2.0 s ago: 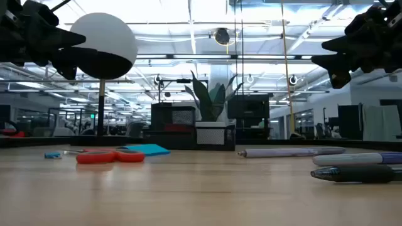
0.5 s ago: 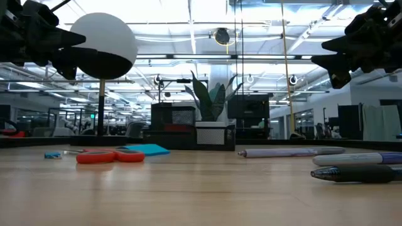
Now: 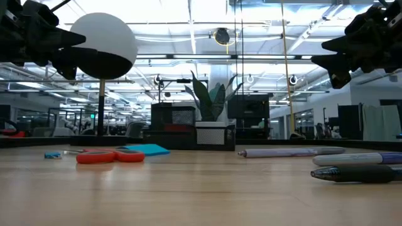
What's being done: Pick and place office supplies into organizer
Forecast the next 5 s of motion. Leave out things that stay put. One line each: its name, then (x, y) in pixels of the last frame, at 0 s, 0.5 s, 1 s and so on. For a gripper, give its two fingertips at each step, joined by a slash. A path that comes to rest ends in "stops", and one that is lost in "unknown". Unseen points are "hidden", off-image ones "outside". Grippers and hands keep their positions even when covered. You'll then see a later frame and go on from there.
robot's right gripper: (323, 57)/(314, 68) (323, 56)/(314, 68) (323, 56)/(314, 68) (323, 57)/(314, 68) (323, 56)/(314, 68) (323, 56)/(314, 68) (323, 56)/(314, 68) (323, 57)/(314, 68) (323, 56)/(314, 68) (323, 57)/(314, 68) (322, 45)/(313, 57)

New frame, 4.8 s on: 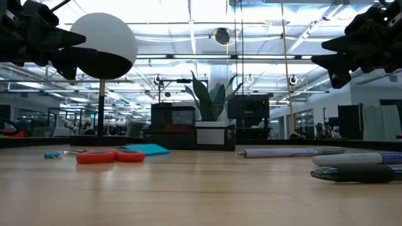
robot's right gripper: (323, 56)/(314, 67) (322, 30)/(312, 43) (320, 18)/(311, 33) (320, 12)/(312, 26) outside outside (280, 9)/(276, 14) (338, 54)/(324, 59) (384, 80)/(355, 84) outside/(372, 128) outside/(378, 159)

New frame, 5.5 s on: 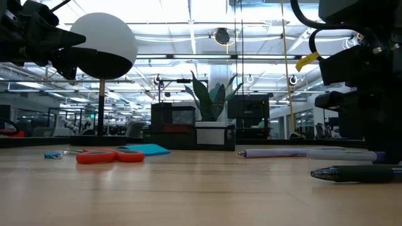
grey marker with purple cap: (358, 156) (353, 149) (333, 137) (251, 90) (196, 40) (188, 21) (195, 10) (199, 4) stops
robot's left gripper: (96, 52)/(85, 38) (96, 52)/(85, 38) (96, 52)/(85, 38) (96, 52)/(85, 39) (96, 51)/(85, 39) (97, 27)/(86, 14) (94, 14)/outside (95, 16)/outside (97, 20)/(91, 4) outside outside
robot's right gripper: (399, 163)/(391, 162) (396, 159)/(389, 159) (367, 138)/(361, 138) (265, 105)/(263, 105) (208, 60)/(208, 61) (199, 50)/(199, 50) (208, 28)/(208, 29) (209, 28)/(209, 29) (208, 26)/(208, 28) (208, 25)/(207, 26) (211, 21)/(210, 22)

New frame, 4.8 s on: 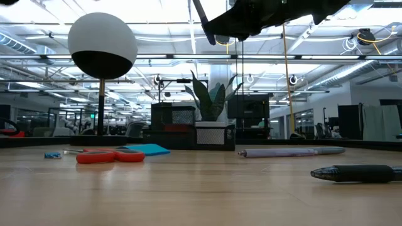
robot's right gripper: (208, 27)/(207, 28) outside outside outside outside outside outside outside outside outside outside

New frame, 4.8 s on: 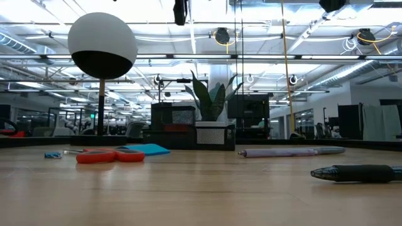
grey marker with purple cap: hidden hidden hidden hidden hidden hidden (242, 1) (239, 5) (229, 19) (216, 44) (202, 74)
robot's left gripper: outside outside outside outside outside (243, 4)/outside (225, 5)/outside outside (172, 1)/outside outside outside
robot's right gripper: outside (246, 1)/outside (231, 9)/outside outside outside outside outside outside (231, 3)/(231, 4) (210, 39)/(211, 40) (195, 63)/(195, 64)

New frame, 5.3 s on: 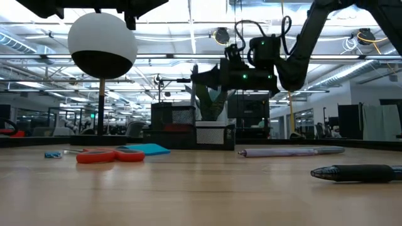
grey marker with purple cap: (193, 92) (185, 108) (177, 124) stops
grey marker with dark cap: (313, 151) (313, 151) (313, 151) (313, 151) (313, 151) (313, 151) (313, 151) (312, 151) (311, 151) (297, 145) (286, 137)
robot's right gripper: (195, 77)/(196, 78) (195, 84)/(196, 86) (194, 68)/(196, 70) (210, 50)/(209, 54) (259, 84)/(254, 86) (299, 106)/(292, 106) (338, 132)/(328, 132) (336, 143)/(328, 142) (335, 152)/(331, 151) (321, 147)/(318, 146) (296, 121)/(294, 121)

